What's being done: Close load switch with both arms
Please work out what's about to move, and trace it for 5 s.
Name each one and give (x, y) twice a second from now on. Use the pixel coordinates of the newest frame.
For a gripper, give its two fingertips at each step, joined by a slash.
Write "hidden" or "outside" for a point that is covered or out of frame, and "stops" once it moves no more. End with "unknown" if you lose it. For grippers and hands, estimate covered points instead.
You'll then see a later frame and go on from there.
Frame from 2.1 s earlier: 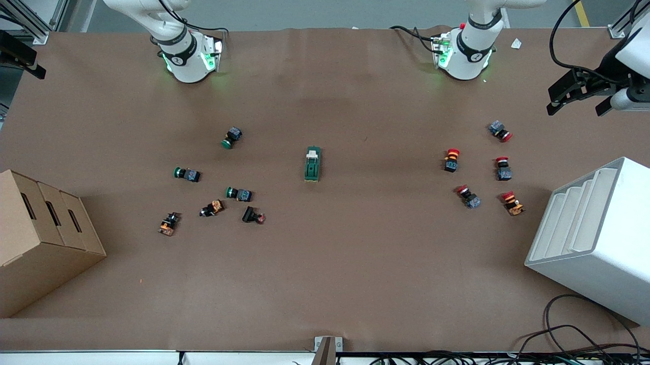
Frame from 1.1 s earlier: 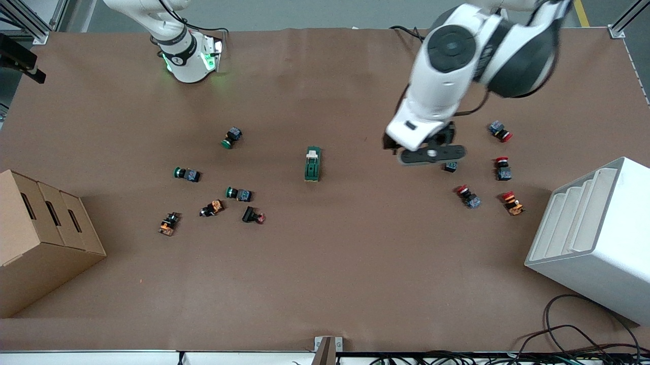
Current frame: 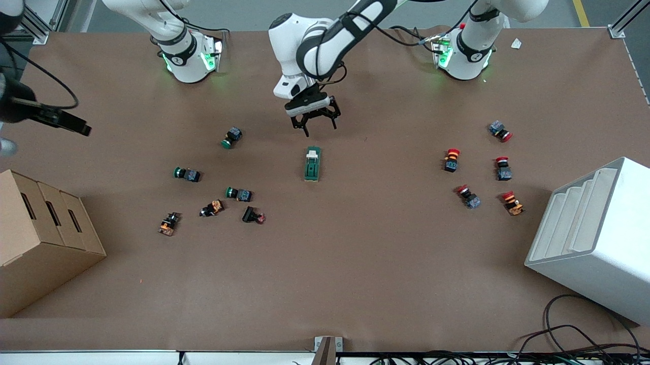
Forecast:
white load switch lever: (312, 154) (312, 154) (312, 154) (312, 154) (312, 154) (312, 154) (312, 154) (312, 155) (312, 156) (312, 158) (311, 168)
robot's left gripper: (309, 135)/(334, 128) (296, 137)/(321, 132) (300, 141)/(325, 140) (304, 147)/(328, 147) (302, 150)/(326, 151) stops
robot's right gripper: (50, 121)/(87, 131) (127, 139)/(154, 161) (187, 155)/(206, 182) (242, 158)/(255, 184) (279, 147)/(292, 170) (296, 145)/(311, 164) (303, 148)/(318, 165) (308, 150)/(323, 167) (311, 151)/(326, 168) (310, 153)/(325, 171) (308, 166)/(322, 185)

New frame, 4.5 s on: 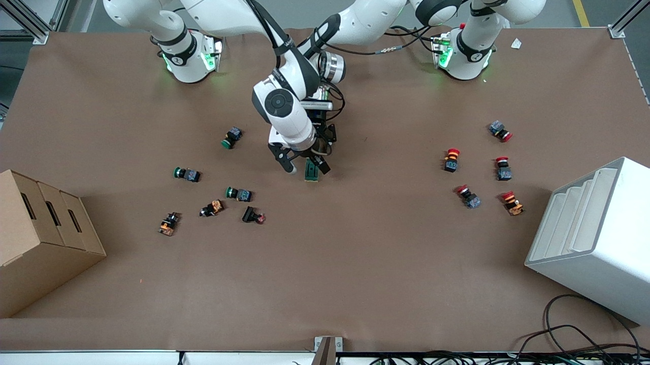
white load switch lever: (312, 158) (311, 167) hidden hidden hidden (311, 176) stops
robot's left gripper: (301, 153)/(325, 154) (301, 153)/(325, 154) (301, 153)/(325, 154) (301, 153)/(325, 154) (301, 153)/(325, 154) (301, 153)/(326, 152) (294, 155)/(321, 151) (315, 175)/(344, 166) (363, 212)/(395, 197) (391, 222)/(426, 208) (417, 221)/(455, 209)
robot's right gripper: (310, 153)/(325, 171) (308, 166)/(322, 185) (310, 174)/(323, 193) (309, 180)/(322, 199) (281, 195)/(298, 214) (186, 207)/(212, 219) (96, 202)/(130, 204) (41, 195)/(79, 195) (11, 192)/(52, 193) (15, 188)/(55, 189) (12, 171)/(52, 172)

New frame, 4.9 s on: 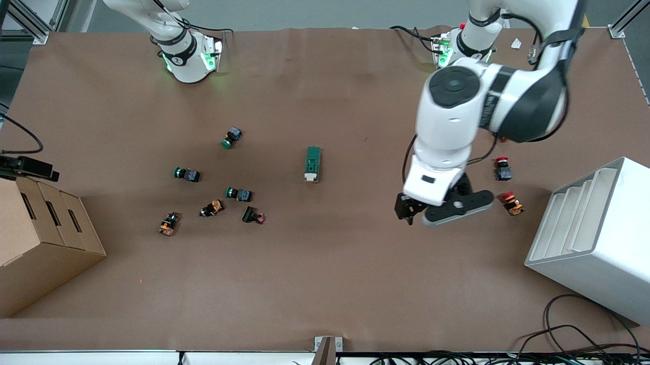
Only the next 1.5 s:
robot's left gripper: (411, 222)/(447, 210) (473, 201)/(513, 193) (533, 159)/(580, 159) (534, 131)/(579, 133)
robot's right gripper: (17, 176)/(56, 177) (2, 144)/(43, 145) (3, 129)/(44, 129) (5, 112)/(49, 110)

